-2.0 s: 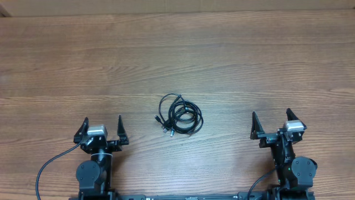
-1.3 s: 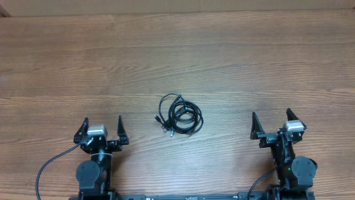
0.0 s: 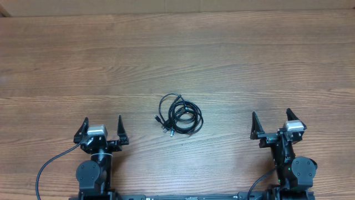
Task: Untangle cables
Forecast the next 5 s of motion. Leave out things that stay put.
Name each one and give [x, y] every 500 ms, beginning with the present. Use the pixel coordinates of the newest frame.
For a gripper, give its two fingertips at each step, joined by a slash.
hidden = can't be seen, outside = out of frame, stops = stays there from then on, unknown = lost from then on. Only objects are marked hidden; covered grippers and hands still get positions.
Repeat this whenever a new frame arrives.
robot's left gripper: [88, 119]/[118, 116] [88, 119]/[118, 116] [88, 119]/[118, 116] [112, 118]/[133, 118] [119, 113]/[142, 125] [102, 106]/[132, 114] [113, 111]/[140, 109] [132, 122]/[154, 113] [144, 123]/[167, 117] [127, 126]/[153, 117] [120, 129]/[145, 118]
robot's right gripper: [255, 113]/[286, 109] [255, 113]/[286, 109] [255, 113]/[286, 109] [251, 114]/[282, 108] [232, 140]/[254, 113] [250, 153]/[283, 119] [253, 122]/[282, 101] [232, 116]/[247, 115] [206, 120]/[224, 125] [192, 126]/[205, 130] [182, 120]/[195, 125]

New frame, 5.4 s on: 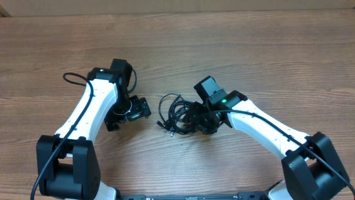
short black cable: [182, 118] [182, 118] [182, 118] [182, 118] [182, 118] [182, 118] [182, 117] [185, 109] [193, 98] [193, 89] [192, 84]
long black cable with silver plug: [180, 114] [180, 115] [180, 115] [180, 115] [180, 115] [180, 115] [180, 117] [185, 120] stops
robot's left gripper: [120, 129]/[145, 118] [130, 124]/[152, 109] [128, 125]/[151, 110] [135, 126]/[159, 114] [135, 124]/[159, 112] [131, 123]/[156, 111] [131, 124]/[155, 112] [131, 124]/[155, 113] [131, 127]/[156, 116] [147, 114]/[170, 109] [160, 104]/[178, 107]
robot's right gripper: [185, 122]/[197, 128] [191, 123]/[202, 128] [192, 124]/[202, 128] [193, 123]/[200, 127] [194, 124]/[200, 127] [190, 128]/[195, 131] [190, 131]/[190, 131] [168, 86]/[168, 86] [201, 63]/[201, 63] [193, 53]/[193, 53] [188, 45]/[188, 45]

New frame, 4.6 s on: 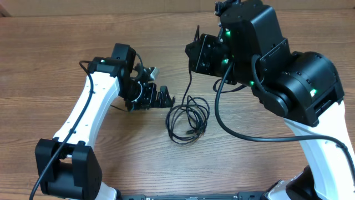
short black cable: [191, 87] [192, 84] [195, 82] [196, 84] [196, 86] [197, 86] [175, 68] [176, 66] [172, 58] [163, 52] [106, 60]
long black cable with silver plug: [187, 121] [186, 121] [187, 118] [187, 121] [187, 124] [186, 119] [184, 94] [187, 99] [187, 99] [188, 95] [188, 91]
black USB cable: [186, 124] [184, 124] [184, 122] [184, 125] [184, 129] [182, 126] [183, 96] [184, 99] [183, 100] [184, 99] [187, 98]
robot's left gripper: [149, 107]/[171, 104] [164, 106]/[180, 112] [173, 96]/[186, 108] [185, 102]/[190, 106] [187, 104]/[187, 104] [182, 85]/[182, 85] [186, 47]/[186, 47] [175, 35]/[175, 35] [174, 23]/[174, 23] [139, 0]/[139, 0] [46, 24]/[46, 24]
robot's right gripper: [191, 51]/[191, 51] [194, 40]/[194, 40] [201, 41]/[201, 41] [196, 47]/[196, 47] [199, 50]/[199, 50] [238, 52]/[257, 61] [224, 70]/[256, 81] [191, 92]/[217, 101] [179, 96]/[205, 98] [196, 97]/[196, 97] [214, 95]/[214, 95]

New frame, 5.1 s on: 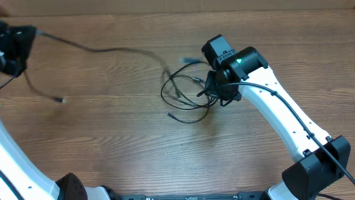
short black cable: [94, 61] [29, 64] [38, 43] [47, 21] [83, 16] [65, 50] [65, 50] [65, 50] [65, 50] [66, 50] [68, 47]
long black cable with silver plug: [187, 90] [193, 97] stops
black USB cable: [188, 98] [194, 99] [197, 99] stops
robot's left gripper: [33, 31]/[33, 30] [13, 15]/[13, 15] [13, 1]/[13, 1] outside [20, 12]/outside [7, 65]/[5, 36] [36, 76]/[52, 54] [37, 93]/[52, 72] [45, 96]/[59, 78] [43, 93]/[52, 84] [44, 86]/[45, 86]
robot's right gripper: [218, 94]/[218, 94] [223, 91]/[226, 93] [200, 92]/[226, 101] [184, 99]/[213, 106] [188, 105]/[217, 110] [187, 104]/[216, 109] [189, 102]/[217, 107] [231, 86]/[258, 97] [235, 70]/[260, 85] stops

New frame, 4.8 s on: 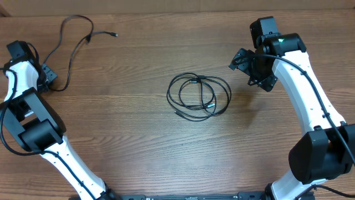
short black cable: [68, 50] [68, 43] [67, 42] [67, 42] [66, 42] [65, 41] stops
robot's left gripper: [47, 87]/[47, 87] [21, 59]/[21, 59] [29, 50]/[48, 33] [64, 68]/[71, 64] [56, 70]/[56, 70] [46, 72]/[49, 70] [55, 61]/[58, 57] [47, 72]/[59, 61] [35, 80]/[50, 67] [39, 60]/[54, 43] [102, 45]/[111, 28]

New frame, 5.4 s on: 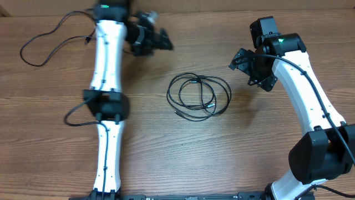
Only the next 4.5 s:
long black cable with silver plug: [195, 96] [195, 96] [195, 96] [195, 95] [189, 83] [163, 60] [116, 57] [79, 71] [86, 81] [120, 87]
black USB cable: [200, 99] [200, 99] [200, 99] [200, 99] [200, 99] [200, 99] [199, 100] [195, 102] [192, 103] [192, 103]
robot's left gripper: [154, 54]/[173, 48] [172, 75]/[196, 76] [170, 89]/[184, 90] [186, 93]/[187, 93] [172, 69]/[172, 69] [146, 37]/[146, 37] [58, 30]/[58, 29] outside [38, 59]/[38, 59] [114, 83]/[114, 83]

